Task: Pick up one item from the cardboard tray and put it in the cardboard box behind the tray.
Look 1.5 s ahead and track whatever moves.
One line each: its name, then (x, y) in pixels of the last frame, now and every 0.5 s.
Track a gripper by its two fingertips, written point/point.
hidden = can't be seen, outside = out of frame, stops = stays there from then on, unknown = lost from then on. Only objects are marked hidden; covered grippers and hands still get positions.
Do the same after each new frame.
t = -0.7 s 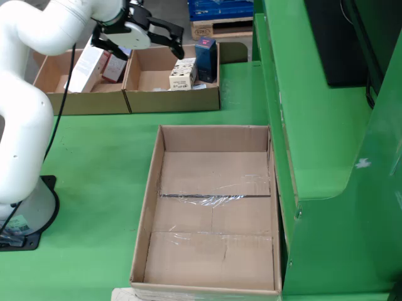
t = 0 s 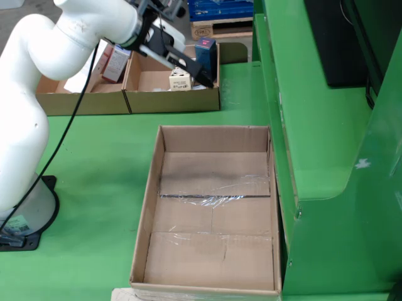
robot's right gripper: (174, 69)/(209, 89) (190, 97)/(205, 141) (197, 130)/(185, 191) (197, 135)/(182, 197)

